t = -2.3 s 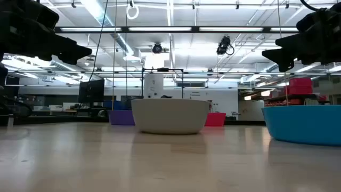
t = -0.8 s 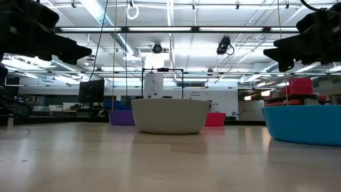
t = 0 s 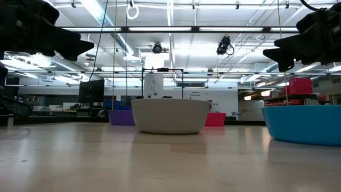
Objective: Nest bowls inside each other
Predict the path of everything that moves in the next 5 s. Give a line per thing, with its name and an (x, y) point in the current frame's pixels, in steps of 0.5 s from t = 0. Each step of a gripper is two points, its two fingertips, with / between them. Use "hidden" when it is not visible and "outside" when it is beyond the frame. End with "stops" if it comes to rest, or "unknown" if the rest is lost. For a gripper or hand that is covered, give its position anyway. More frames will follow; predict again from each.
red bowl: (212, 119) (212, 119) (212, 119) (212, 119) (212, 119) (212, 119) (212, 119) (212, 119) (201, 108) (184, 86) (174, 86)
robot's left gripper: (93, 46)/(80, 37) (97, 48)/(91, 40) (96, 59)/(90, 53) (97, 55)/(91, 50) (98, 52)/(92, 47) (98, 52)/(92, 47) (97, 53)/(92, 48) (97, 56)/(91, 51) (97, 57)/(91, 51) (97, 59)/(91, 53) (97, 60)/(91, 54)
robot's right gripper: (273, 45)/(262, 54) (275, 39)/(263, 54) (273, 33)/(262, 52) (250, 79)/(250, 87) (204, 96)/(207, 99) (206, 97)/(209, 99) (207, 112)/(211, 115) (208, 117)/(209, 118) (195, 112)/(195, 112) (177, 73)/(177, 73) (164, 70)/(164, 70)

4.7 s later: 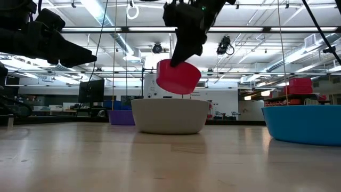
red bowl: (178, 77) (173, 90) hidden hidden hidden hidden hidden hidden hidden hidden hidden
blue bowl: (312, 125) (312, 125) (312, 125) (312, 125) (312, 125) (312, 125) (312, 125) (312, 125) (308, 125) (278, 115) (208, 72)
robot's right gripper: (173, 67)/(173, 67) (167, 92)/(167, 92) (163, 98)/(166, 102) (186, 75)/(191, 80) (253, 105)/(254, 101) (287, 106)/(289, 101) (293, 107)/(295, 104) (289, 104)/(291, 106) (298, 121)/(299, 121) (272, 115)/(272, 115) (214, 64)/(214, 64)

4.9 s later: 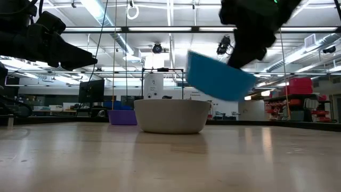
blue bowl: (219, 77) (175, 62) (170, 84) (171, 94) (171, 98) hidden hidden hidden hidden hidden hidden
robot's left gripper: (97, 63)/(91, 57) (97, 63)/(91, 58) (97, 63)/(91, 58) (97, 63)/(91, 58) (97, 63)/(91, 58) (97, 63)/(91, 58) (97, 63)/(91, 58) (99, 77)/(98, 74) (106, 77)/(105, 75) (106, 79)/(106, 76) (105, 86)/(105, 84)
robot's right gripper: (226, 77)/(226, 77) (186, 63)/(186, 64) (179, 84)/(179, 84) (180, 93)/(180, 93) (181, 97)/(181, 98) (181, 103)/(181, 104) (172, 98)/(179, 102) (151, 38)/(155, 43) (194, 24)/(195, 31) (245, 48)/(243, 53) (268, 58)/(262, 62)

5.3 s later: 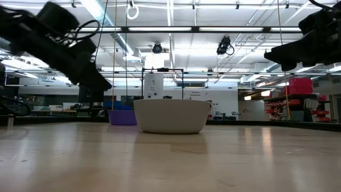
purple bowl: (124, 117) (124, 117) (124, 117) (124, 117) (129, 113) (144, 82) (157, 69) (163, 79) (164, 88) (167, 96) (169, 103)
robot's left gripper: (108, 89)/(112, 87) (125, 100)/(130, 101) (130, 112)/(135, 112) (132, 112)/(132, 112) (128, 112)/(128, 112) (148, 75)/(148, 75) (155, 47)/(155, 47) (156, 62)/(156, 62) (157, 69)/(157, 69) (159, 87)/(159, 87) (165, 87)/(162, 85)
robot's right gripper: (271, 52)/(264, 57) (271, 57)/(264, 62) (270, 67)/(263, 71) stops

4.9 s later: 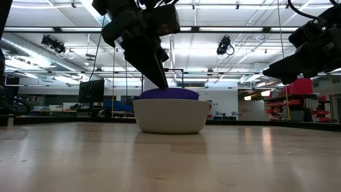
purple bowl: (169, 102) (169, 105) (170, 107) stops
yellow bowl: hidden hidden hidden hidden hidden hidden (16, 69) (115, 42) (157, 68) (166, 86) (164, 99)
robot's left gripper: (164, 87)/(162, 86) (170, 87)/(164, 85) (110, 80)/(93, 71) (25, 67)/outside outside outside (5, 97)/(4, 96) (136, 23)/(136, 23) (160, 67)/(160, 66) (171, 81)/(171, 81) (169, 96)/(169, 95)

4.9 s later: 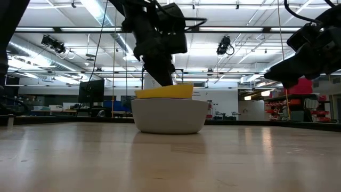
yellow bowl: (164, 98) (161, 104) stops
robot's left gripper: (171, 92)/(171, 92) (170, 97)/(169, 96) (172, 96)/(166, 94) (162, 27)/(158, 18) outside (71, 17)/outside (84, 38)/(60, 18) (88, 48)/(71, 30) (87, 48)/(69, 31) (87, 49)/(69, 31) (87, 50)/(69, 34)
robot's right gripper: (270, 71)/(264, 77) (270, 75)/(264, 81) (270, 75)/(264, 81) (269, 76)/(263, 81) (267, 68)/(261, 74) (271, 56)/(263, 63) (271, 53)/(262, 61) (277, 44)/(267, 53) (276, 53)/(269, 60) (273, 46)/(265, 51) (272, 49)/(265, 54)

